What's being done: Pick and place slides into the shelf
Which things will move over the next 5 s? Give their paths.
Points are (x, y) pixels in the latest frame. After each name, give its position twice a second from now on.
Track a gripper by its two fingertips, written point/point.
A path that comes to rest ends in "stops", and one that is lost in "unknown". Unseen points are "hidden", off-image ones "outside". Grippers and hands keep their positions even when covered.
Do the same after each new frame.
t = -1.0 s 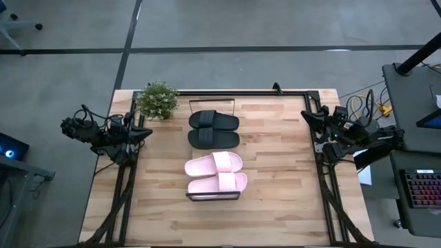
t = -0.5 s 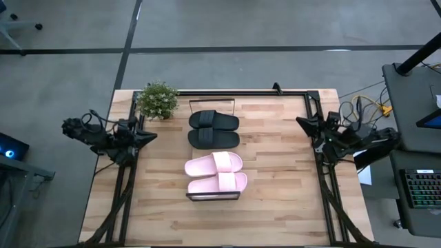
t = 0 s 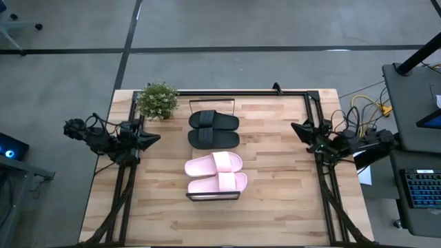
robot's left gripper: (161, 138)/(161, 138) (167, 147)/(167, 147) (167, 155)/(167, 155) (169, 162)/(169, 162) (172, 166)/(172, 166) stops
robot's right gripper: (291, 124)/(291, 124) (289, 128)/(289, 128) (289, 132)/(289, 132) (284, 143)/(284, 143) (280, 153)/(280, 153) (280, 151)/(280, 151) (280, 152)/(280, 152) (280, 145)/(279, 145) stops

